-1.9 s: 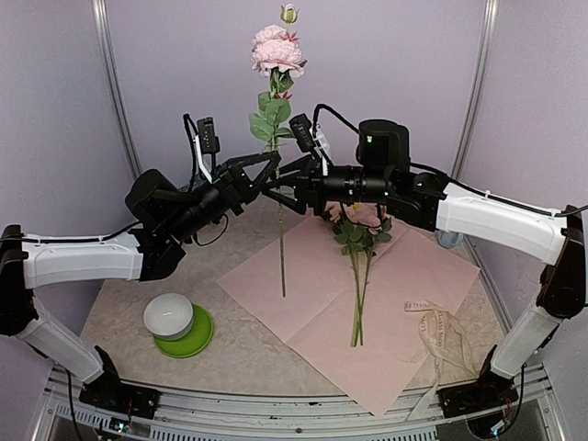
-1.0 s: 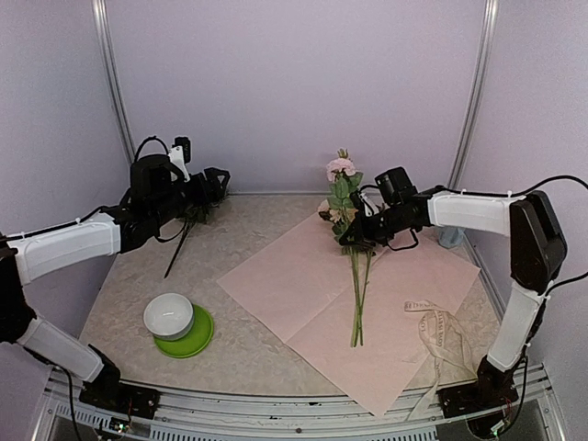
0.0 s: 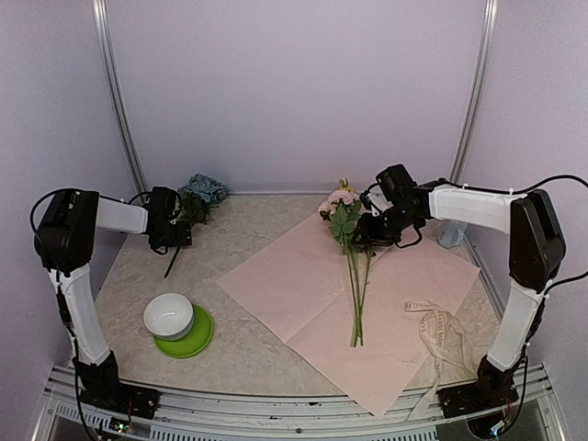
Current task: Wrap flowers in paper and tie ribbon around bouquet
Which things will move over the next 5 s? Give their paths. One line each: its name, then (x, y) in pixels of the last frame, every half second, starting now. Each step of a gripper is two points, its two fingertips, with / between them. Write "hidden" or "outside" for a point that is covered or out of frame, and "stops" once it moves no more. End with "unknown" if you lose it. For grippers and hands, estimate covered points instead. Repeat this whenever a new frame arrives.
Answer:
blue flower bunch: (196, 209) (196, 209) (182, 158) (194, 127) (224, 112) (255, 97) (304, 141) (334, 196) (331, 208) (326, 217) (321, 229)
robot's left gripper: (165, 241)/(188, 238) (179, 243)/(185, 243) (172, 225)/(174, 225) (184, 154)/(186, 154) (270, 165)/(271, 165) (282, 173)/(283, 173) (270, 184)/(295, 185) (237, 232)/(266, 229) (234, 239)/(263, 235) (231, 242)/(260, 239) (229, 243)/(259, 239)
robot's right gripper: (353, 242)/(365, 243) (354, 238)/(366, 238) (356, 232)/(367, 233) (338, 205)/(348, 203) (275, 206)/(281, 195) (271, 208)/(272, 207) (310, 211)/(310, 211) (349, 276)/(351, 276) (342, 273)/(343, 273) (343, 290)/(345, 290) (340, 293)/(348, 292)

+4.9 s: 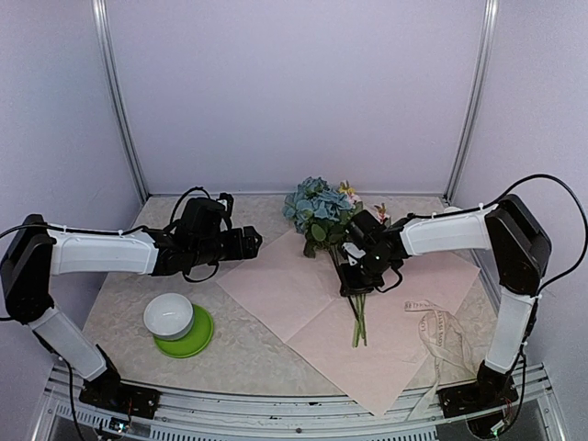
pink peony stem: (350, 238) (349, 237) (349, 237) (349, 237) (345, 237) (336, 234) (327, 232) (318, 229) stops
blue flower bunch: (322, 228) (315, 234) (315, 234) (315, 234) (310, 233) (302, 230) (294, 228) (286, 226) stops
pink rose stem: (368, 250) (368, 250) (368, 250) (368, 250) (363, 250) (354, 247) (344, 244) (334, 241) stops
yellow flower stem: (351, 239) (351, 239) (351, 239) (351, 239) (348, 238) (340, 236) (331, 233) (322, 231) stops
pink wrapping paper: (352, 297) (352, 297) (352, 297) (352, 297) (352, 296) (345, 293) (338, 290) (331, 287) (331, 287) (331, 286) (330, 282)
robot's left gripper: (231, 242)/(260, 239) (227, 249)/(257, 246) (223, 280)/(255, 279) (230, 291)/(260, 287) (253, 288)/(279, 280) (259, 279)/(263, 277) (242, 279)/(242, 279) (241, 280)/(241, 280) (242, 281)/(242, 281) (241, 281)/(241, 281) (223, 270)/(247, 266)
robot's right gripper: (342, 293)/(347, 293) (334, 288)/(344, 287) (384, 256)/(396, 257) (407, 283)/(421, 285) (368, 283)/(382, 284) (350, 276)/(363, 277) (349, 265)/(362, 265) (324, 298)/(338, 288) (328, 401)/(343, 373) (343, 378)/(348, 370) (343, 364)/(343, 364)

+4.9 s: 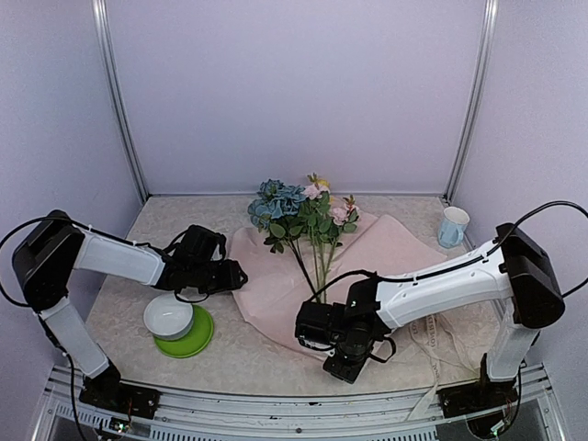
pink wrapping paper: (333, 284) (324, 276) (322, 274) stops
robot's left gripper: (230, 282)/(246, 278) (228, 228)/(252, 237) (272, 297)/(281, 334) (286, 306)/(291, 330) (291, 317)/(291, 317) (274, 307)/(274, 307) (267, 307)/(267, 307) (267, 295)/(273, 299) (272, 300)/(284, 312) (267, 312)/(275, 319) (266, 313)/(275, 320)
robot's right gripper: (344, 368)/(344, 368) (334, 347)/(334, 347) (330, 342)/(330, 342) (327, 342)/(327, 342) (325, 341)/(327, 335) (328, 322)/(337, 306) (343, 310)/(347, 307) (349, 311)/(349, 311) (353, 315)/(353, 315) (354, 312)/(354, 312) (370, 287)/(381, 284)

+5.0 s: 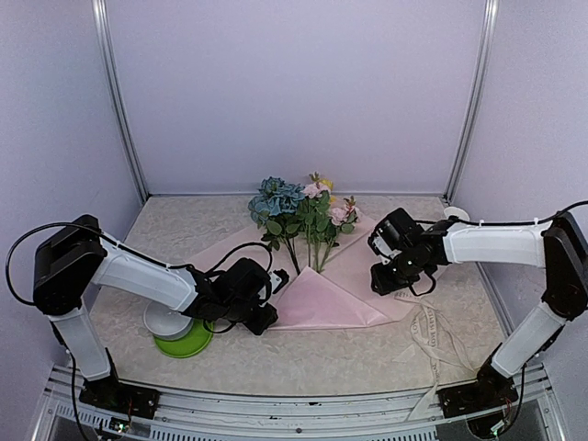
robot's left gripper: (266, 313)/(275, 320) (266, 313)/(275, 320) (264, 315)/(273, 322) (260, 317)/(270, 324) (259, 318)/(269, 324) (278, 313)/(289, 322) (282, 322)/(291, 330) (263, 329)/(271, 334) (225, 332)/(232, 335) (261, 308)/(269, 313) (254, 324)/(261, 328)
robot's right gripper: (371, 288)/(384, 285) (345, 317)/(345, 316) (392, 321)/(392, 321) (352, 290)/(352, 290) (333, 326)/(333, 326) (330, 325)/(330, 325) (328, 326)/(328, 326) (328, 325)/(328, 325) (329, 326)/(329, 326) (330, 326)/(330, 326) (348, 328)/(348, 328)

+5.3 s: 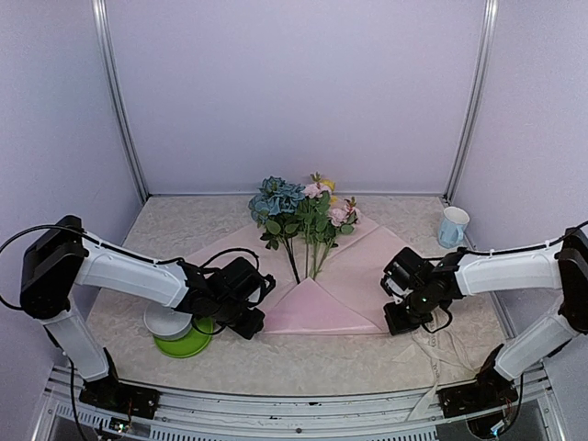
pink wrapping paper: (318, 275) (318, 275) (318, 275) (318, 275) (318, 275) (318, 275) (318, 275) (317, 274) (312, 272) (299, 265) (291, 262)
robot's left gripper: (254, 324)/(261, 328) (254, 324)/(261, 328) (254, 324)/(261, 328) (254, 324)/(261, 328) (254, 324)/(261, 328) (257, 323)/(264, 328) (263, 312)/(273, 319) (305, 320)/(315, 328) (307, 316)/(317, 322) (306, 318)/(315, 322) (300, 288)/(310, 293)
robot's right gripper: (391, 329)/(391, 329) (383, 299)/(396, 298) (375, 314)/(394, 325) (360, 325)/(376, 344) (358, 319)/(373, 337) (363, 329)/(364, 331) (363, 321)/(363, 321) (365, 318)/(365, 318) (355, 307)/(355, 307) (325, 301)/(325, 301) (323, 314)/(323, 314)

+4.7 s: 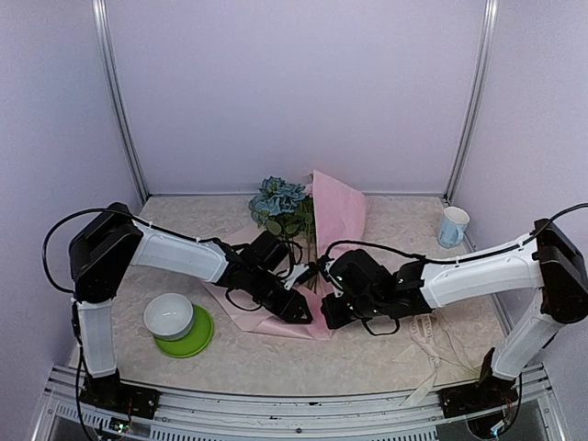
pink wrapping paper: (291, 261) (291, 263) (290, 262) (287, 259) (284, 260) (282, 263) (282, 263) (283, 264) (279, 268) stops
robot's left gripper: (302, 316)/(310, 320) (273, 288)/(288, 295) (281, 322)/(283, 323) (286, 315)/(286, 315) (283, 310)/(287, 312) (260, 259)/(277, 261) (280, 271)/(288, 270) (282, 269)/(282, 269) (266, 285)/(266, 285) stops
robot's right gripper: (323, 310)/(323, 310) (323, 314)/(323, 314) (321, 314)/(321, 314) (315, 310)/(315, 310) (305, 325)/(305, 324) (305, 327)/(305, 327) (305, 326)/(305, 326) (300, 332)/(308, 324) (310, 302)/(331, 289) (326, 296)/(342, 298) (323, 292)/(324, 293)

